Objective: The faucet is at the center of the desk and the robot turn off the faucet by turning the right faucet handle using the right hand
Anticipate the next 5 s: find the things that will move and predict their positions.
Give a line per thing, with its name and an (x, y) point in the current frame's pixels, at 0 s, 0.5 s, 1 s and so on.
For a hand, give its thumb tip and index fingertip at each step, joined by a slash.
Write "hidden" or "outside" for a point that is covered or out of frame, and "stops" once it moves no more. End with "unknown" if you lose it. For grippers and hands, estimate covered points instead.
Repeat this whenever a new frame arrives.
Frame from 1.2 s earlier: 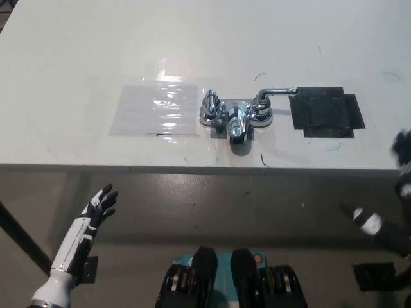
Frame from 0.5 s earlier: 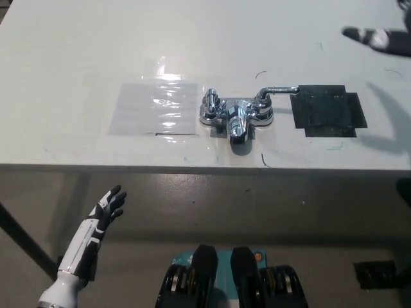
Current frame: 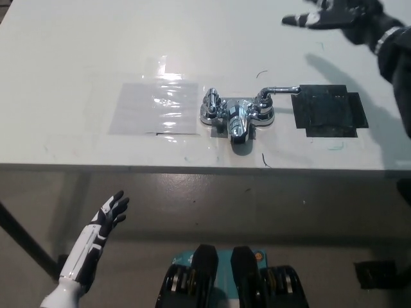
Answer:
chrome faucet lever handle: (275, 95) (275, 95) (275, 95) (275, 95) (272, 95) (265, 96) (262, 98) (258, 100) (253, 101) (253, 100) (258, 100)
right robot hand: (283, 21)/(297, 0) (257, 76)/(270, 29) (255, 89)/(267, 43) (253, 94)/(266, 50) (250, 97)/(263, 54) (240, 104)/(250, 59) (231, 108)/(239, 63) (224, 102)/(241, 56) (218, 91)/(251, 50) (219, 77)/(269, 48) (231, 49)/(292, 24)

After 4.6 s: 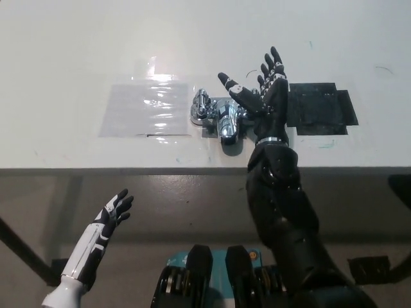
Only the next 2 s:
chrome faucet lever handle: (254, 100) (260, 100) (263, 100) (261, 100) (258, 101)
left robot hand: (118, 196)/(127, 190) (115, 194)/(124, 188) (113, 193)/(122, 187) (113, 192)/(122, 186) (111, 189)/(120, 184)
right robot hand: (219, 74)/(273, 47) (233, 42)/(297, 18) (280, 26)/(349, 6) (337, 104)/(407, 66) (338, 215)/(410, 141)

